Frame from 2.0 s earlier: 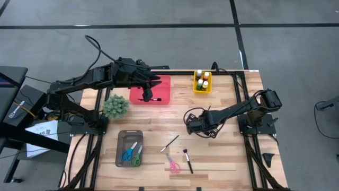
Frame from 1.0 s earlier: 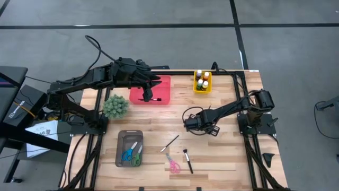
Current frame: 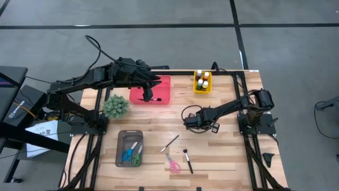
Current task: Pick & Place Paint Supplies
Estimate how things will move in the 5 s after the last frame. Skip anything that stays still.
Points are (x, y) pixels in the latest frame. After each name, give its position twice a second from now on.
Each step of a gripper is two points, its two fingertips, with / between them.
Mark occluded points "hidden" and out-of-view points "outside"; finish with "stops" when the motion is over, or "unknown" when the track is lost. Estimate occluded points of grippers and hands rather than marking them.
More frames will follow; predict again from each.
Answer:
thin black paintbrush: (206, 116) (197, 119) (185, 105) (176, 90) (171, 91) (172, 91) (171, 93) (170, 92) (170, 92) (163, 90) (157, 92)
robot's left gripper: (161, 79)/(162, 82) (161, 79)/(162, 82) (165, 98)/(165, 100) (171, 104)/(171, 106) (173, 101)/(173, 103) (171, 106)/(170, 108) (173, 100)/(172, 104) (173, 99)/(173, 100) (173, 99)/(173, 99) (165, 92)/(165, 93) (158, 93)/(158, 94)
robot's right gripper: (202, 124)/(202, 124) (195, 131)/(195, 131) (187, 122)/(187, 122) (178, 107)/(178, 107) (172, 107)/(172, 107) (173, 107)/(173, 107) (173, 108)/(173, 108) (172, 107)/(172, 107) (172, 107)/(172, 107) (173, 112)/(177, 108) (186, 120)/(192, 119)

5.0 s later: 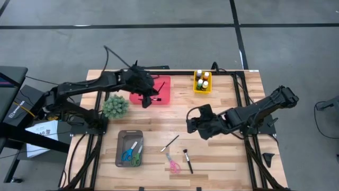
robot's left gripper: (158, 93)/(158, 94) (154, 92)/(154, 92) (150, 94)/(150, 94) (148, 95)/(148, 95) (146, 92)/(147, 94) (144, 96)/(144, 99) (149, 123)/(149, 126) (156, 151)/(156, 155) (161, 151)/(161, 155) (162, 149)/(162, 153) (161, 149)/(161, 152)
robot's right gripper: (186, 120)/(192, 119) (188, 121)/(193, 120) (187, 121)/(193, 120) (187, 121)/(193, 120) (187, 121)/(193, 120) (192, 119)/(197, 119) (194, 120)/(200, 118) (194, 122)/(200, 119) stops

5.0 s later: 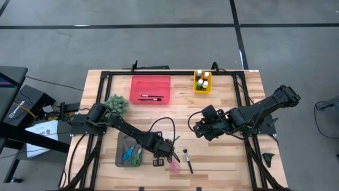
thin paintbrush with silver ferrule: (171, 144) (173, 145) (170, 126) (166, 107) (163, 88) (158, 89) (154, 90) (153, 91) (148, 89) (146, 87) (146, 86)
robot's left gripper: (161, 149)/(161, 152) (162, 149)/(162, 149) (162, 137)/(162, 137) (158, 113)/(158, 113) (150, 92)/(150, 92) (143, 88)/(143, 88) (141, 95)/(141, 95) (141, 95)/(141, 95) (141, 94)/(141, 95) (141, 89)/(141, 92) (142, 78)/(143, 81)
robot's right gripper: (196, 123)/(201, 119) (196, 124)/(201, 120) (197, 123)/(202, 119) (201, 111)/(206, 108) (200, 103)/(206, 102) (201, 98)/(206, 98) (200, 97)/(205, 98) (200, 97)/(205, 98) (200, 97)/(205, 98) (200, 98)/(205, 98) (193, 110)/(199, 110)

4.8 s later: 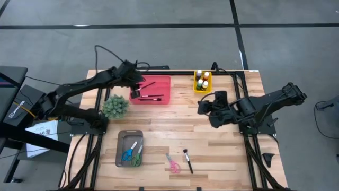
wide-bristled black paintbrush: (188, 161) (188, 161) (188, 161) (188, 161) (188, 161) (188, 161) (188, 161) (188, 161) (188, 161) (188, 156) (186, 131)
robot's left gripper: (141, 82)/(142, 85) (146, 79)/(148, 83) (154, 81)/(155, 85) (154, 81)/(155, 85) (154, 82)/(155, 86) (154, 83)/(155, 87) (154, 83)/(155, 87) (154, 83)/(155, 87) (154, 83)/(155, 87) (154, 83)/(155, 87) (158, 82)/(159, 86)
robot's right gripper: (198, 101)/(204, 101) (184, 121)/(190, 121) (172, 131)/(177, 133) (170, 144)/(175, 147) (177, 153)/(183, 154) (179, 152)/(186, 152) (181, 151)/(188, 150) (181, 152)/(187, 151) (182, 151)/(186, 151) (184, 149)/(184, 149) (185, 119)/(185, 119)

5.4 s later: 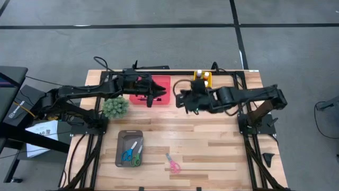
wide-bristled black paintbrush: (185, 101) (175, 95) (168, 94) (167, 93) (162, 95) (157, 95) (154, 93) (151, 92) stops
robot's left gripper: (166, 90)/(166, 93) (170, 98)/(170, 102) (171, 95)/(170, 100) (171, 96)/(171, 98) (170, 98)/(170, 99) (158, 95)/(159, 96) (155, 89)/(155, 90) (149, 92)/(148, 93) (149, 92)/(148, 93) (149, 91)/(149, 93) (149, 83)/(149, 88)
robot's right gripper: (183, 92)/(183, 92) (173, 83)/(173, 83) (166, 85)/(166, 85) (165, 83)/(165, 83) (164, 84)/(166, 82) (165, 85)/(170, 82) (168, 85)/(173, 82) (169, 87)/(174, 83) (170, 87)/(175, 84) (170, 87)/(175, 84) (172, 89)/(178, 87)

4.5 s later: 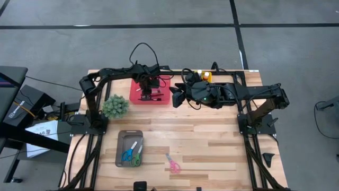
robot's left gripper: (149, 91)/(149, 93) (149, 83)/(149, 88) (149, 79)/(149, 84) (141, 80)/(142, 86) (135, 76)/(136, 82) (133, 77)/(134, 82) (134, 80)/(134, 85) (134, 82)/(134, 86) (134, 85)/(134, 89) stops
robot's right gripper: (170, 87)/(175, 84) (172, 89)/(178, 87) (182, 98)/(188, 97) (182, 100)/(188, 100) (183, 105)/(189, 105) (167, 124)/(172, 125) (157, 137)/(162, 138) (153, 149)/(156, 150) (156, 173)/(160, 174) (167, 170)/(172, 171) (176, 167)/(183, 167)

